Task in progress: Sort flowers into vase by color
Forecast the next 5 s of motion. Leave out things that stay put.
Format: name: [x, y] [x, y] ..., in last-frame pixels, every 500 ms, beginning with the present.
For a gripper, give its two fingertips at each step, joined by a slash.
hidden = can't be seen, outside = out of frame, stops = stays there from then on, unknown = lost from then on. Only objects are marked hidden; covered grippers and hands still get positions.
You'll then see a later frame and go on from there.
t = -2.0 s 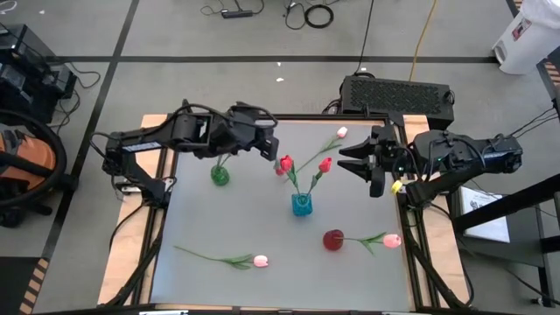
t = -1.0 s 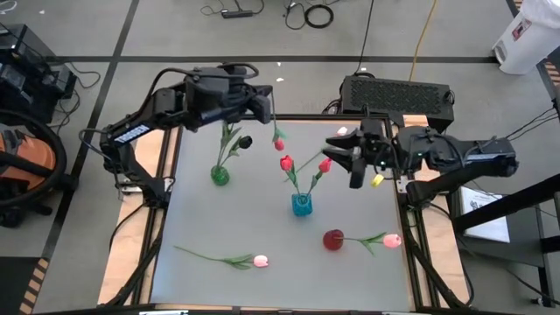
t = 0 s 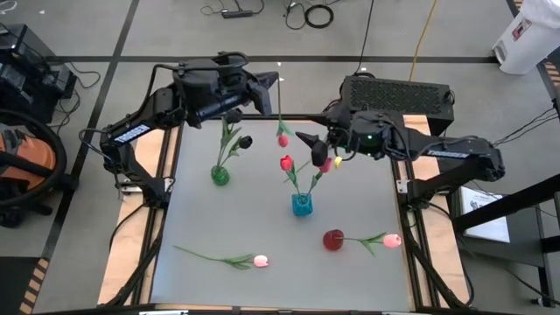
red tulip: [281, 118] [282, 119] [283, 119] [284, 118] [286, 118] [286, 121] [297, 118] [329, 103] [366, 94] [343, 129] [342, 141]
robot's left gripper: [277, 74]/[277, 74] [277, 73]/[277, 73] [280, 73]/[280, 73] [281, 74]/[281, 74] [283, 77]/[283, 77] [283, 77]/[283, 77] [283, 78]/[285, 81] [277, 72]/[281, 79] [266, 60]/[270, 68] [268, 72]/[272, 80] [270, 90]/[272, 102]
robot's right gripper: [297, 133]/[307, 117] [280, 138]/[289, 123] [278, 131]/[287, 117] [277, 130]/[286, 116] [280, 125]/[283, 121] [280, 126]/[280, 126] [289, 122]/[289, 122] [322, 100]/[322, 100] [354, 97]/[354, 97] [335, 131]/[335, 131] [334, 136]/[334, 136]

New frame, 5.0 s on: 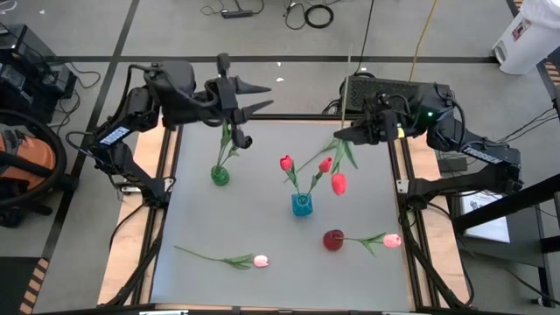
red tulip: [342, 141] [335, 161] [327, 173] [328, 174] [326, 183] [322, 186] [322, 187] [319, 182] [319, 179] [322, 182] [323, 181]
robot's left gripper: [270, 90]/[272, 102] [290, 95]/[290, 104] [309, 101]/[307, 108] [316, 125]/[314, 131] [318, 130]/[317, 136] [320, 135]/[318, 142] [317, 131]/[315, 137] [312, 129]/[310, 134] [313, 130]/[310, 136] stops
robot's right gripper: [334, 136]/[334, 136] [329, 142]/[329, 142] [316, 166]/[316, 166] [317, 165]/[316, 165] [316, 171]/[316, 171] [312, 175]/[312, 176] [312, 175]/[312, 175] [309, 169]/[309, 169] [310, 172]/[310, 172] [311, 176]/[311, 176] [315, 168]/[315, 168]

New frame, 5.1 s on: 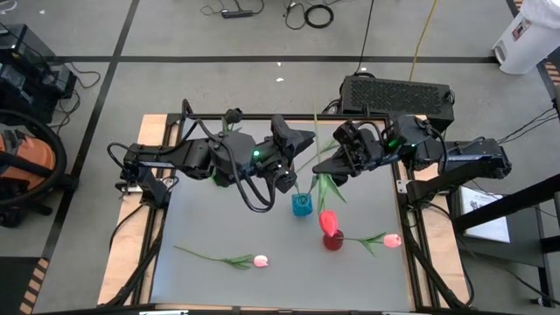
red tulip: [324, 180] [325, 184] [326, 190] [329, 194] [329, 184] [330, 166] [331, 147] [275, 96] [274, 114] [215, 162] [216, 176]
robot's left gripper: [314, 133]/[312, 139] [317, 138]/[314, 143] [323, 152]/[320, 158] [323, 153]/[321, 157] [321, 153]/[321, 153] [317, 147]/[317, 147] [303, 121]/[303, 121] [270, 97]/[270, 97] [267, 135]/[267, 135] [219, 172]/[219, 172] [234, 199]/[234, 199]
robot's right gripper: [314, 169]/[314, 169] [314, 174]/[314, 174] [317, 182]/[317, 182] [318, 187]/[318, 187] [317, 185]/[317, 186] [322, 171]/[316, 174] [364, 139]/[350, 140] [396, 133]/[383, 125] [381, 150]/[374, 139] [376, 146]/[372, 134] [374, 141]/[372, 129]

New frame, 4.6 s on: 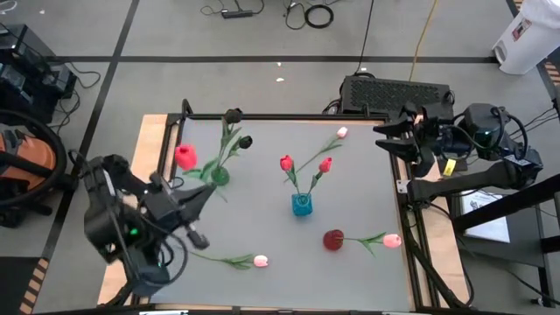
red tulip: [203, 171] [219, 177] [257, 174] [290, 170] [305, 170] [311, 172] [313, 173] [313, 172] [313, 180] [315, 200] [314, 199]
robot's left gripper: [216, 182]/[216, 182] [237, 200]/[237, 200] [261, 191]/[261, 191] [287, 183]/[288, 184] [306, 182]/[307, 183] [310, 182]/[310, 183] [309, 181]/[310, 182] [305, 184]/[305, 184] [308, 189]/[309, 190] [309, 191]/[314, 200] [305, 193]/[310, 203]
robot's right gripper: [375, 143]/[372, 130] [374, 141]/[372, 129] [370, 142]/[368, 130] [363, 144]/[361, 132] stops

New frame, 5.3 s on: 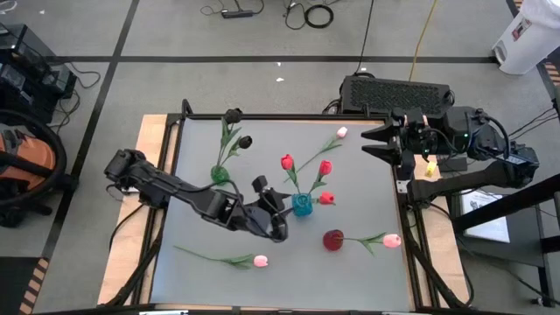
pale pink tulip: [231, 260] [231, 260] [231, 260] [231, 260] [231, 260] [231, 260] [230, 260] [232, 261] [232, 261] [250, 261] [275, 244]
robot's left gripper: [291, 196]/[295, 207] [267, 212]/[269, 224] [248, 237]/[249, 249] [234, 254]/[234, 266] [227, 255]/[228, 266] [228, 253]/[229, 264] [226, 252]/[227, 263] [231, 260]/[231, 265] [231, 264]/[231, 264] [248, 265]/[248, 265] [276, 245]/[276, 245]

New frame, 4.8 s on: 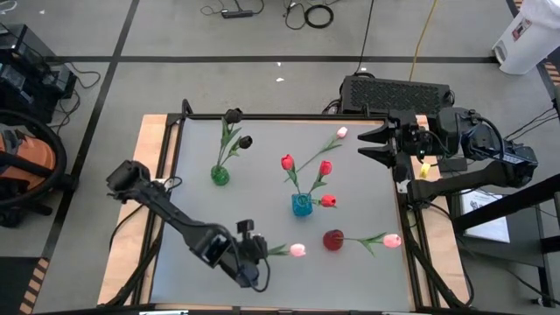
pale pink tulip: [264, 253] [290, 230] [304, 207] [320, 207] [339, 220] [343, 211] [345, 193] [346, 189] [346, 188] [346, 187] [352, 185]
robot's left gripper: [266, 252]/[266, 252] [292, 236]/[292, 236] [301, 205]/[301, 205] [329, 209]/[329, 209] [340, 228]/[340, 228] [346, 212]/[346, 212] [346, 195]/[346, 195] [348, 194]/[348, 194] [348, 193]/[348, 193] [348, 193]/[348, 193] [345, 197]/[348, 201]
robot's right gripper: [358, 150]/[357, 139] [359, 150]/[358, 139] [386, 156]/[383, 143] [411, 154]/[406, 142] [409, 156]/[405, 144] [401, 170]/[390, 157] [382, 185]/[370, 172] [358, 189]/[347, 176] [350, 194]/[340, 181] [346, 189]/[345, 188] [348, 189]/[348, 189]

